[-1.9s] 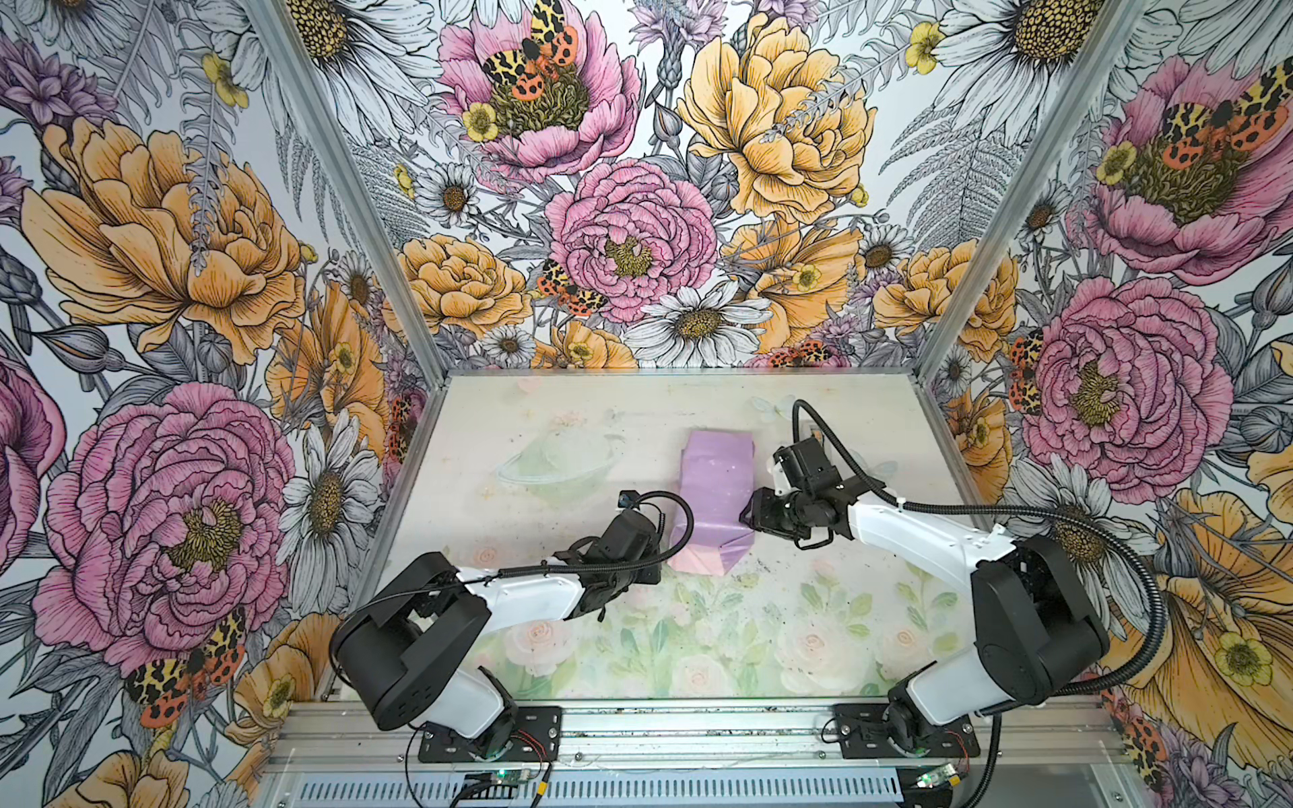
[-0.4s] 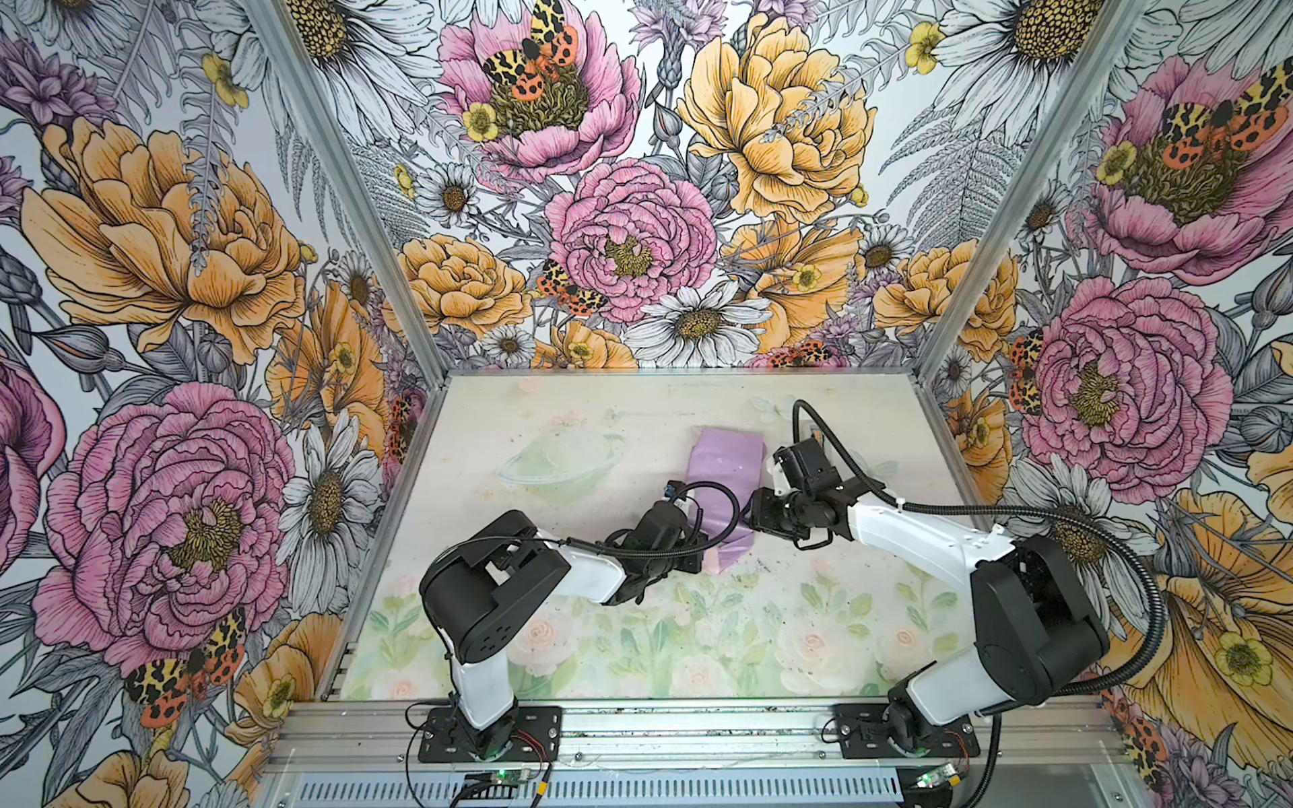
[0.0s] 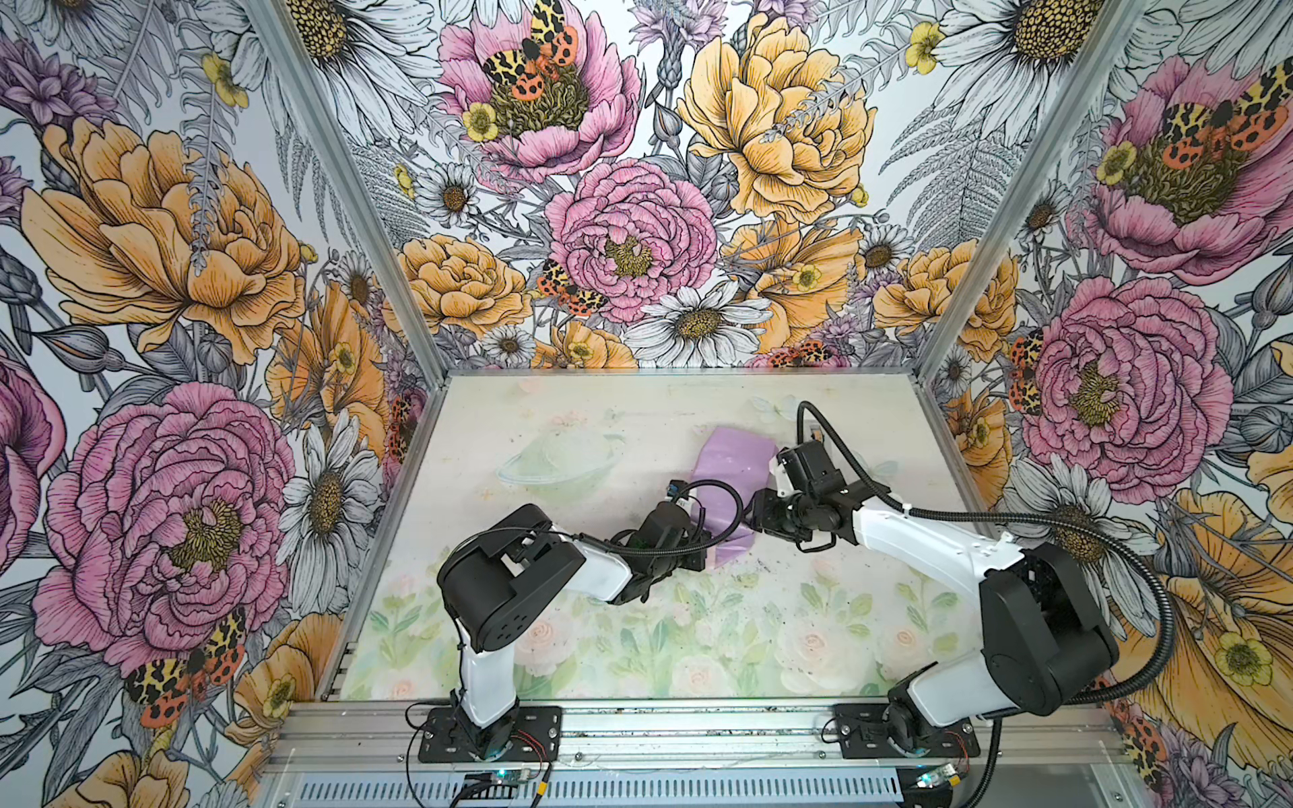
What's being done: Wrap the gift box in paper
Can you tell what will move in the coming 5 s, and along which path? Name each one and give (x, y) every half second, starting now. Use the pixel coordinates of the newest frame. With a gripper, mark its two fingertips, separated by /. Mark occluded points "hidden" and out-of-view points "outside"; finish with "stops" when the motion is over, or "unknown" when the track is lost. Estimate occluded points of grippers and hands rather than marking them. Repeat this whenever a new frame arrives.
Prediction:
robot's left gripper: (702, 535)/(710, 537) (694, 527)/(706, 528) (667, 533)/(676, 533) (689, 535)/(695, 536) (701, 527)/(707, 528) (708, 526)/(715, 527) (701, 514)/(711, 515) (673, 522)/(685, 521) (690, 518)/(698, 518) (706, 520)/(714, 520) (705, 525)/(712, 525)

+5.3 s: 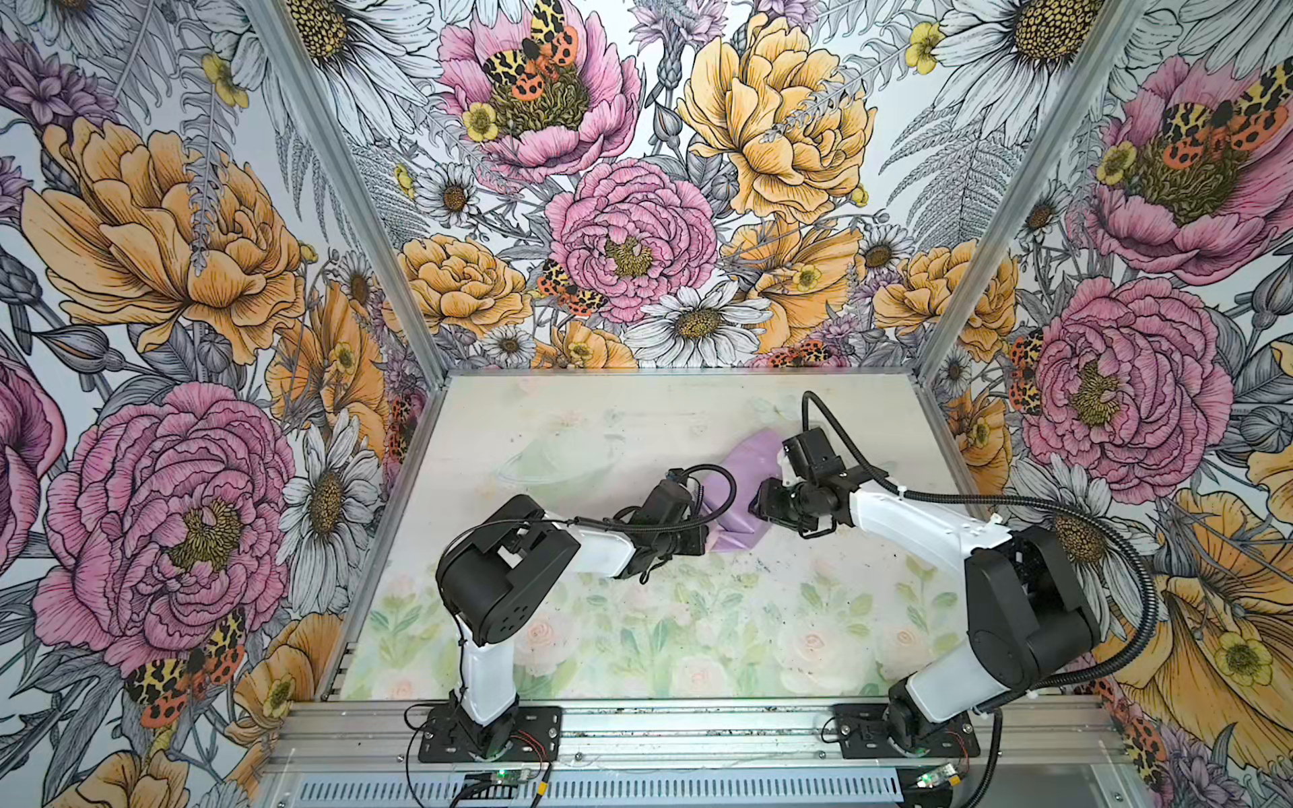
robot's left gripper: (702, 533)/(708, 533) (707, 539)/(715, 540) (708, 554)/(715, 556) (677, 528)/(682, 529) (697, 523)/(702, 523) (713, 521)/(718, 522) (716, 521)/(721, 521) (716, 526)/(717, 525) (701, 527)/(715, 522) (691, 455)/(719, 449) (715, 468)/(740, 464)
robot's right gripper: (750, 509)/(772, 516) (750, 509)/(772, 516) (750, 509)/(772, 516) (750, 509)/(772, 516) (750, 509)/(771, 516) (750, 509)/(772, 516) (753, 500)/(775, 506) (752, 499)/(774, 505) (762, 502)/(786, 510) (776, 488)/(798, 501) (771, 490)/(792, 502)

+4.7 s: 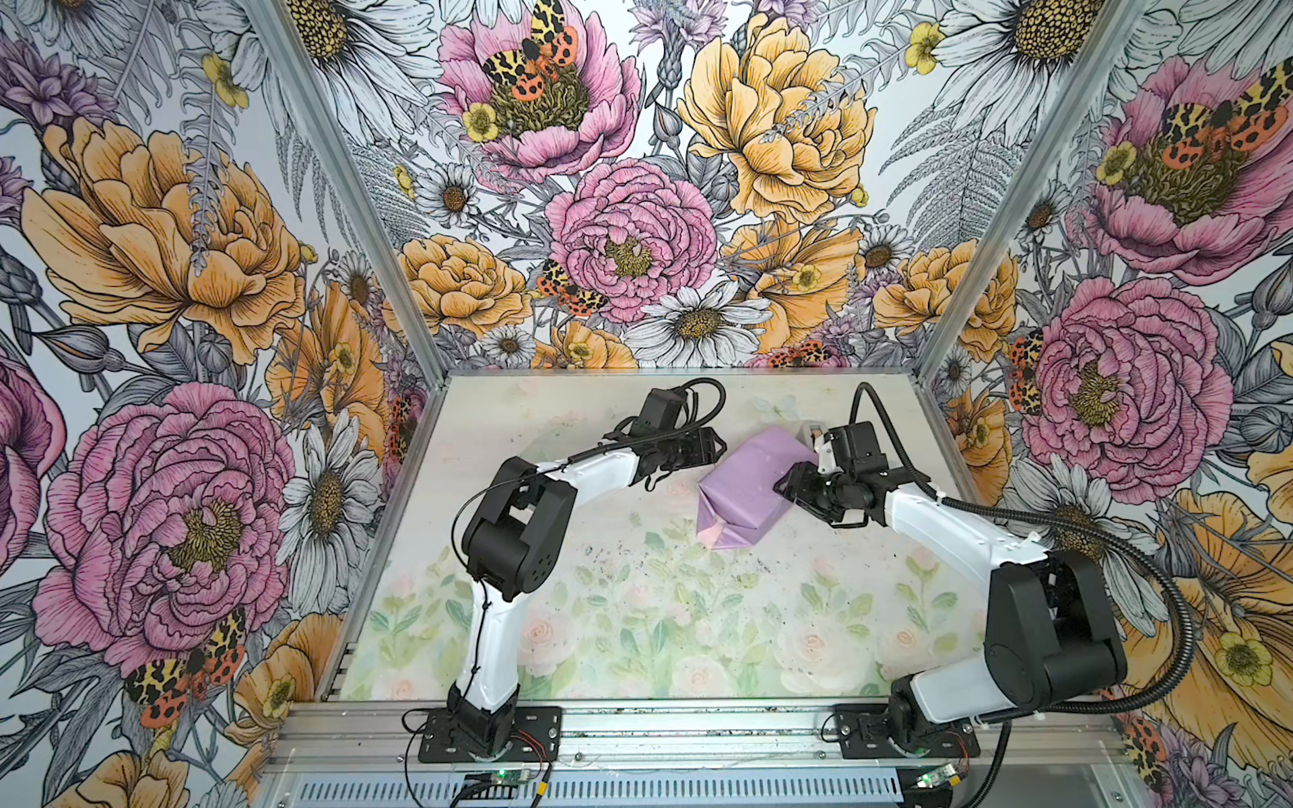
gift box in purple wrapping paper: (756, 485) (752, 490) (740, 504) (734, 504) (733, 503) (733, 501) stops
robot's left gripper: (700, 453)/(727, 447) (720, 484)/(744, 480) (703, 530)/(731, 531) (705, 523)/(729, 553) (743, 586)/(743, 619) (752, 576)/(753, 599) (751, 568)/(753, 583) (751, 568)/(751, 569) (754, 544)/(759, 561) (749, 561)/(747, 589) (752, 556)/(750, 575)
robot's right gripper: (775, 487)/(796, 500) (768, 493)/(788, 505) (749, 481)/(768, 491) (781, 477)/(800, 488) (797, 529)/(815, 542) (798, 535)/(817, 549) (798, 539)/(817, 553) (796, 548)/(814, 562) (787, 558)/(806, 572) stops

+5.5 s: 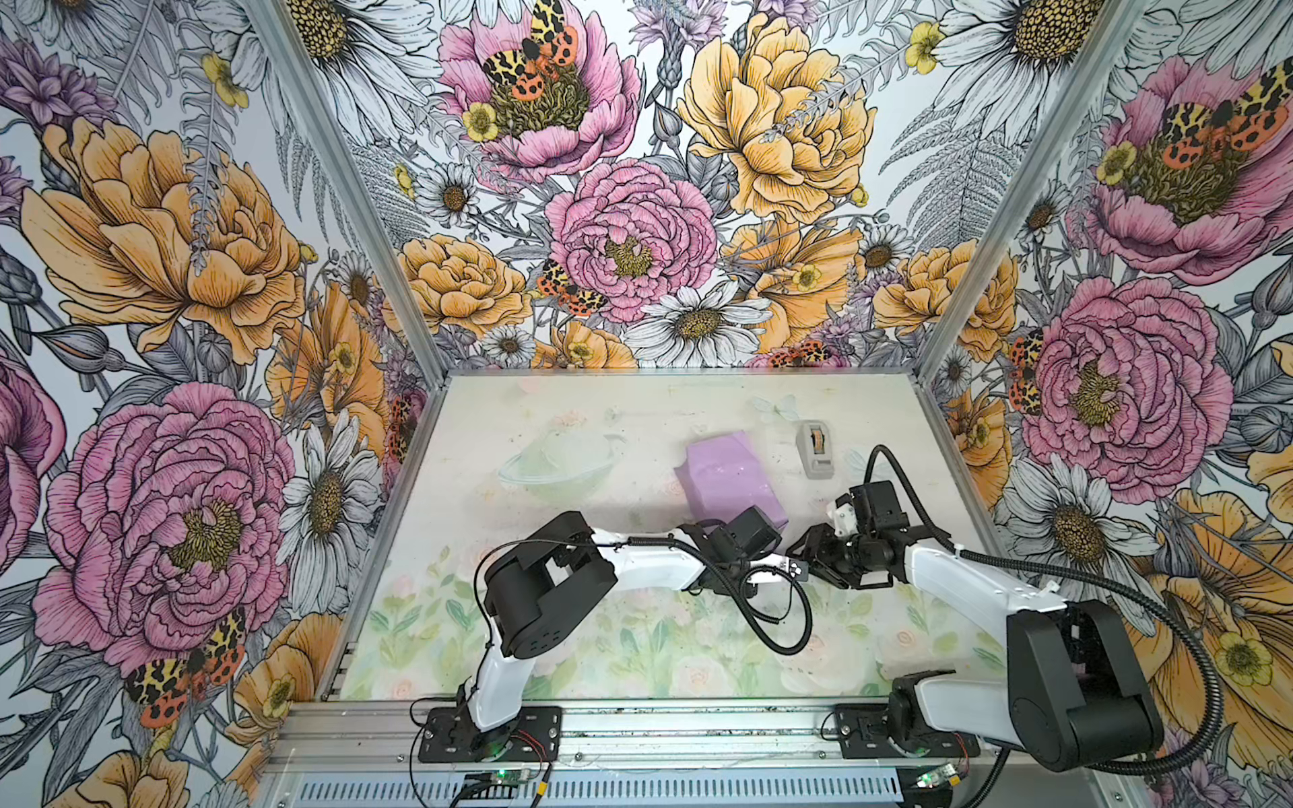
robot's left gripper: (751, 563)/(751, 565) (744, 558)/(745, 559) (746, 556)/(746, 556) (747, 555)/(747, 556) (748, 527)/(753, 563) (729, 518)/(732, 574) (731, 519)/(731, 571) (731, 512)/(736, 556) (729, 510)/(739, 543) stops
robot's right gripper: (787, 554)/(806, 569) (778, 559)/(791, 571) (768, 551)/(779, 562) (763, 545)/(767, 550) (764, 544)/(764, 544) (764, 544)/(764, 544) (764, 543)/(764, 544) (764, 541)/(764, 542) (771, 525)/(778, 533) (773, 543)/(777, 547) (760, 540)/(761, 541)

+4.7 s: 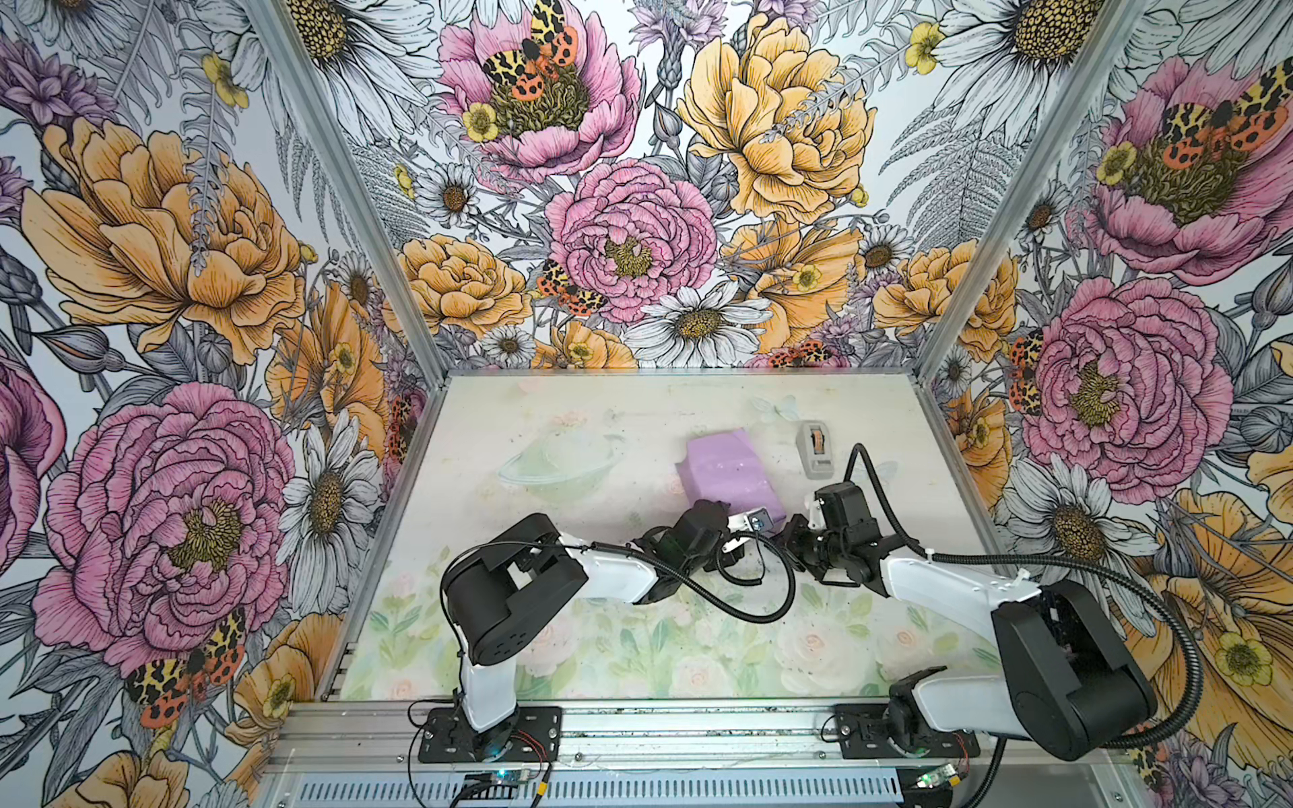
robot's right gripper: (766, 543)/(769, 545) (760, 538)/(761, 538) (760, 534)/(760, 534) (761, 534)/(761, 534) (761, 534)/(761, 534) (761, 531)/(763, 532) (804, 508)/(811, 515) (830, 461)/(839, 466) (827, 443)/(839, 446) (815, 452)/(826, 455) (822, 455)/(829, 458)

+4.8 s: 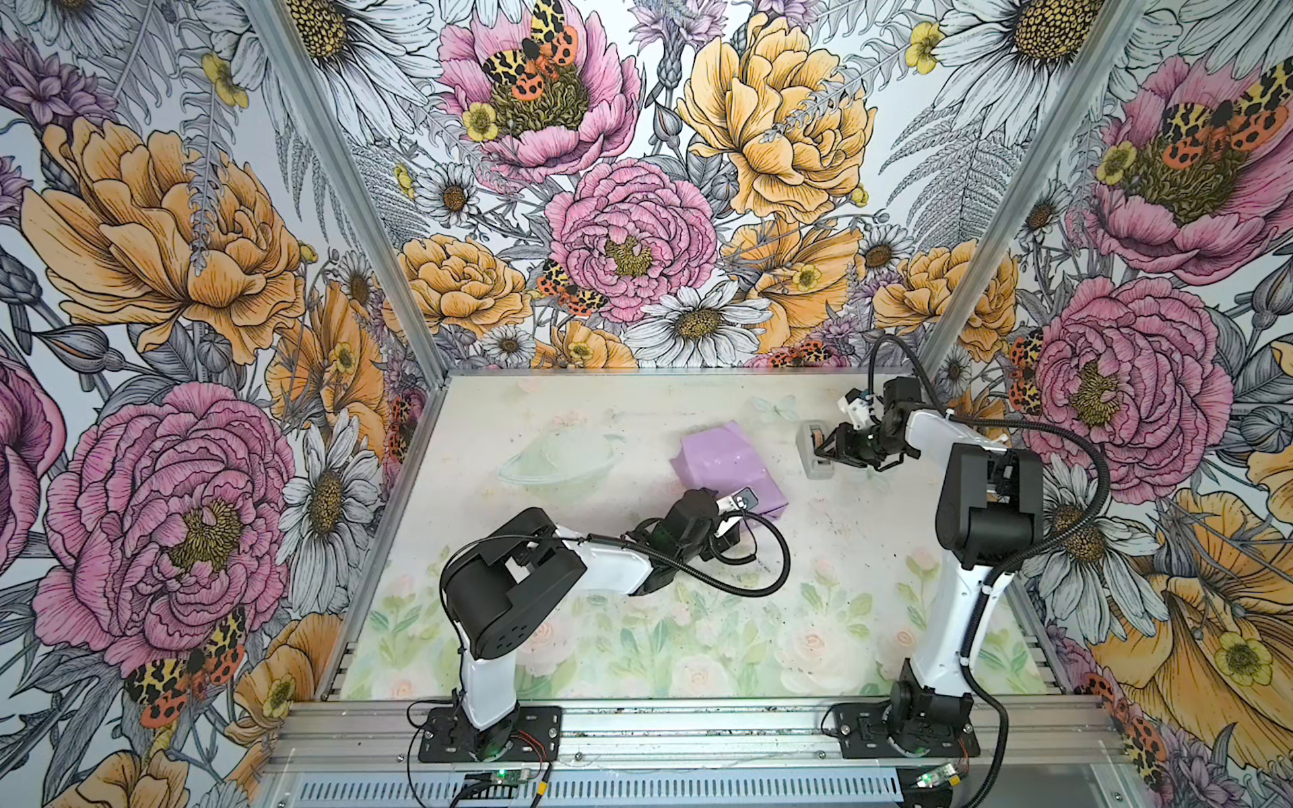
robot's right gripper: (820, 452)/(828, 455) (821, 454)/(826, 456) (820, 452)/(825, 454) (818, 452)/(822, 455) (817, 453)/(818, 454) (820, 452)/(820, 452) (828, 449)/(828, 449) (830, 474)/(830, 474) (826, 485)/(826, 485) stops

